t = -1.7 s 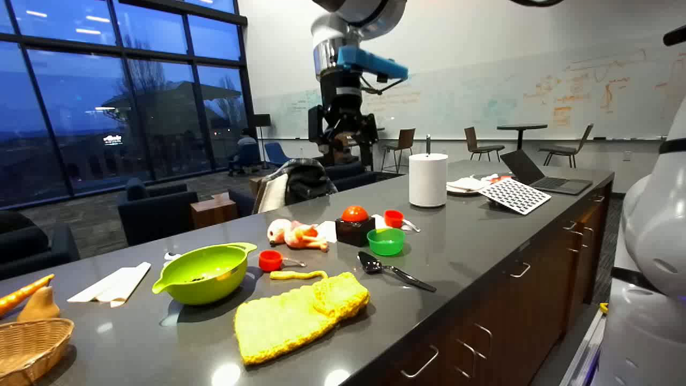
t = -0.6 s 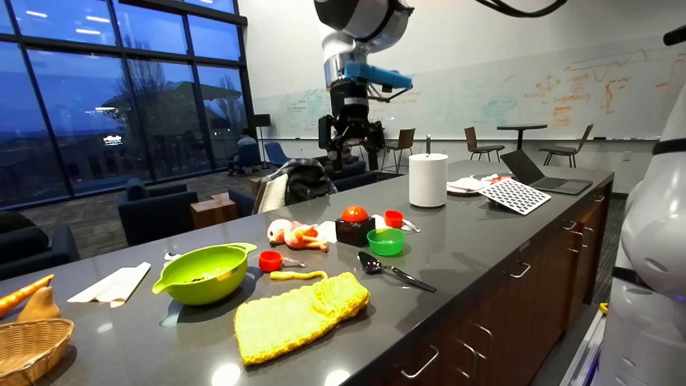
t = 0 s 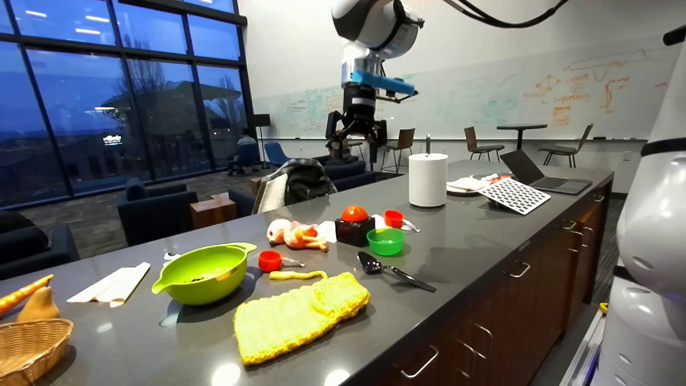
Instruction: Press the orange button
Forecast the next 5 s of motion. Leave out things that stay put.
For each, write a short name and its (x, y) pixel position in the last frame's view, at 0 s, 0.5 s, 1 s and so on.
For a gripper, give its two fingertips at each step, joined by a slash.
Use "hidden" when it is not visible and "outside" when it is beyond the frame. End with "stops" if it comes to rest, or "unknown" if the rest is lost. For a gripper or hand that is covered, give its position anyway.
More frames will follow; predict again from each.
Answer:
gripper: (372, 164)/(340, 162) (366, 156)/(336, 153) (367, 159)/(337, 156) (374, 180)/(345, 179) (374, 183)/(346, 183) (368, 181)/(342, 183) (364, 181)/(338, 183) (363, 180)/(337, 181) (358, 185)/(339, 187) (352, 189)/(348, 189) (356, 192)/(355, 192)

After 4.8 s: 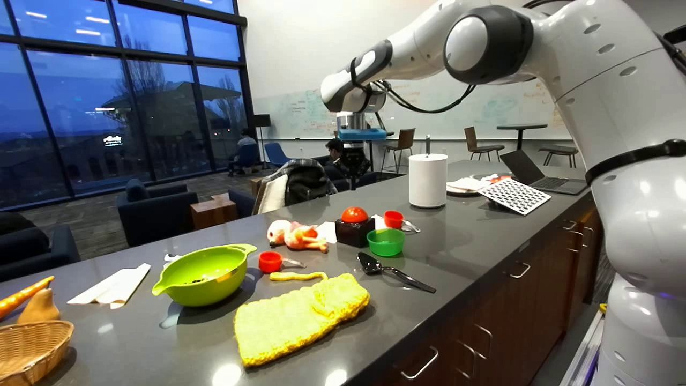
gripper: (353, 190)/(353, 190) (358, 196)/(358, 196) (359, 200)/(359, 200) (361, 205)/(361, 205) (365, 210)/(365, 210) (362, 209)/(361, 209) (356, 207)/(356, 207) stops

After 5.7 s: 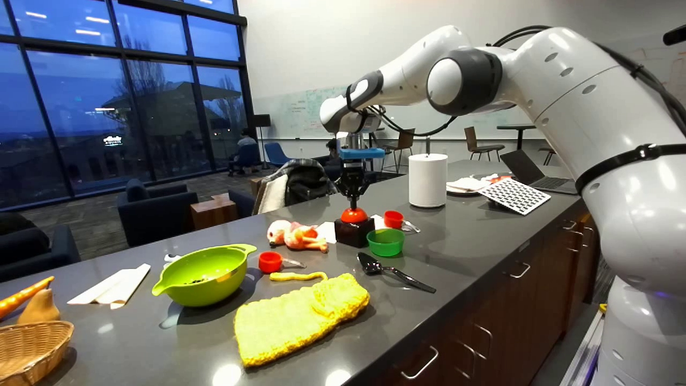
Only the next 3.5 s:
gripper: (354, 209)/(354, 209) (352, 203)/(351, 203) (349, 189)/(349, 189) (354, 171)/(354, 171) (356, 163)/(356, 163) (358, 168)/(345, 169) (350, 164)/(323, 168) (336, 161)/(307, 165)

